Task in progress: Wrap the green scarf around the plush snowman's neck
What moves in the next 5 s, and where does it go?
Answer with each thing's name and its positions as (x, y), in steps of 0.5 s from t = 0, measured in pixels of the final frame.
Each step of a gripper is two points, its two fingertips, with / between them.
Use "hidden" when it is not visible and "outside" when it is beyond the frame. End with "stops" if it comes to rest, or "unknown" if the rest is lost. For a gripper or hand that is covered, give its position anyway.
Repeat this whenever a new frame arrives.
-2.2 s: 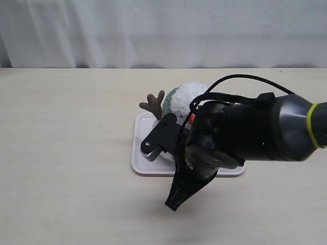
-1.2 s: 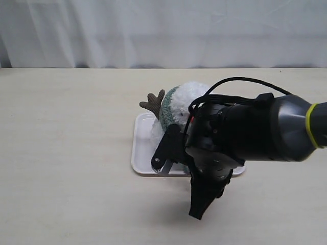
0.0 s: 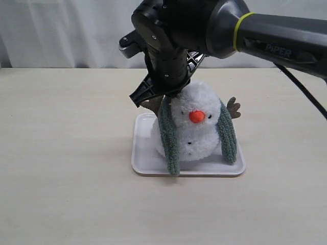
green scarf: (196, 133) (196, 136) (198, 137) (198, 137) (198, 137) (198, 137) (198, 137) (198, 137) (197, 137) (195, 140) (194, 141)
robot's right gripper: (170, 95)/(171, 93) (166, 110)/(168, 109) (168, 107)/(169, 106) (177, 79)/(179, 78) (220, 86)/(229, 81) (230, 143)/(257, 132) (219, 145)/(241, 133) (226, 151)/(234, 146) (226, 148)/(227, 147) (220, 167)/(222, 167) (212, 172)/(214, 172)

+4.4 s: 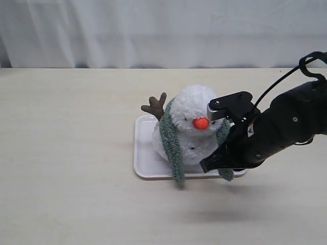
robot's right gripper: (222, 165)/(224, 164) (213, 169)/(215, 168) (208, 174)/(212, 173) (205, 188)/(222, 182) (206, 172)/(224, 165) (205, 171)/(223, 165) (208, 157)/(226, 150) (219, 149)/(238, 143) (211, 155)/(229, 148) (222, 157)/(239, 151) (216, 156)/(234, 151)

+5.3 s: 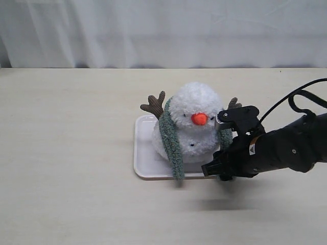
robot's right gripper: (211, 169)/(233, 163) (221, 164)/(223, 163) (226, 172)/(228, 171) (221, 179)/(240, 174) (233, 159)/(254, 154) (269, 129)/(272, 128) outside outside outside outside outside

